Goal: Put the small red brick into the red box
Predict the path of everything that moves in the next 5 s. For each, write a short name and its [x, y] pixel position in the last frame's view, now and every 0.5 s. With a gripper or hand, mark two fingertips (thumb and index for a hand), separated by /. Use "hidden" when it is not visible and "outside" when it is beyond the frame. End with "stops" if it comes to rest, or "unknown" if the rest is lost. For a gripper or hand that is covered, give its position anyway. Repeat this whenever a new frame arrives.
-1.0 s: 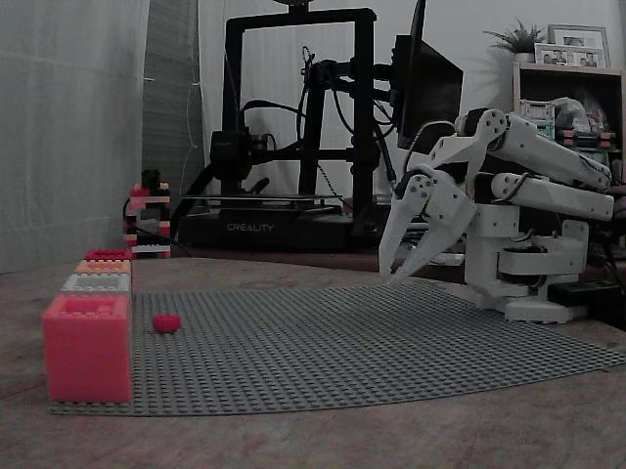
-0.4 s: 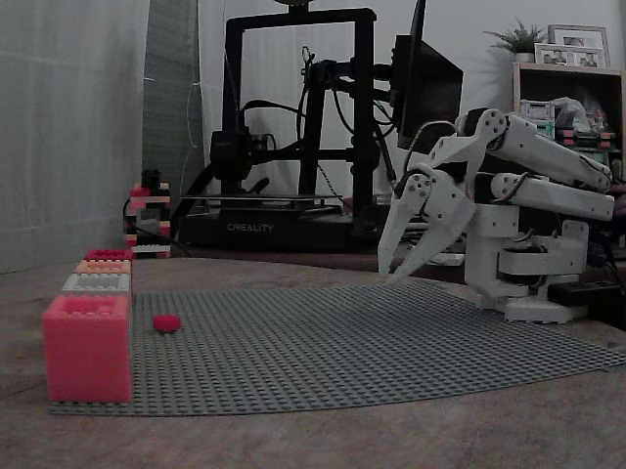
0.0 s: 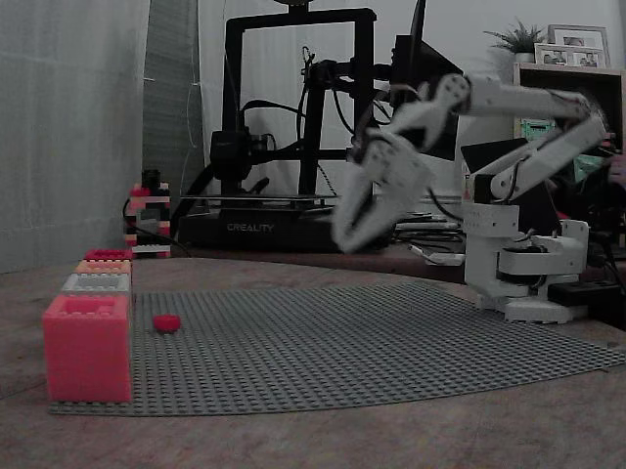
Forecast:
small red brick: [166, 323] [166, 323] [166, 323] [166, 323] [166, 323] [168, 323] [168, 323] [171, 323] [173, 322] [170, 301] [161, 253]
human hand: outside [602, 135]/[586, 147] [586, 135]/[572, 143] [578, 135]/[566, 143] [572, 133]/[560, 143] [570, 132]/[558, 143] [569, 132]/[558, 143] [569, 132]/[558, 143] [569, 132]/[558, 143] [574, 133]/[562, 142] [582, 134]/[569, 141]
gripper: [340, 248]/[339, 248] [247, 257]/[242, 254] [216, 288]/[205, 287] [195, 306]/[183, 306] [180, 316]/[168, 317] [173, 324]/[160, 324] [170, 324]/[156, 324] [168, 325]/[158, 325] [175, 329]/[169, 330] [177, 329]/[171, 329] [157, 242]/[149, 236]

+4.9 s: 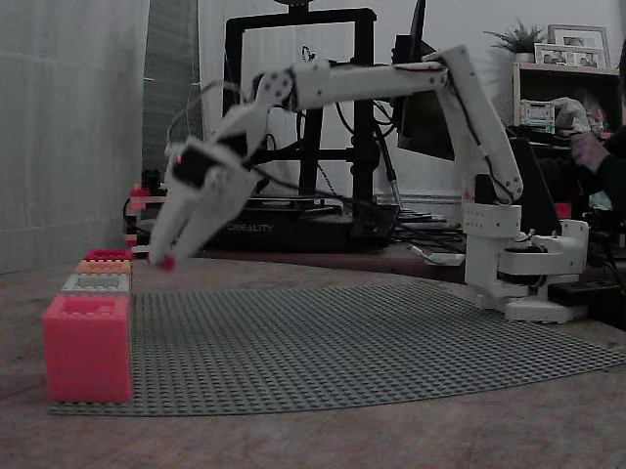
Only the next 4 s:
small red brick: [164, 262] [148, 219] [122, 224] [116, 227] [111, 230] hidden hidden hidden hidden
human hand: [584, 134]/[571, 141] [574, 136]/[562, 144] [561, 140]/[548, 149] [557, 143]/[545, 153] [557, 143]/[545, 152] [573, 141]/[562, 151] [608, 145]/[597, 154] outside outside
gripper: [161, 263]/[153, 259] [148, 228]/[138, 221] [121, 231]/[114, 223] [112, 235]/[106, 227] [112, 243]/[101, 230] [119, 217]/[119, 217] [214, 204]/[214, 204] [336, 276]/[336, 276] [365, 280]/[365, 280]

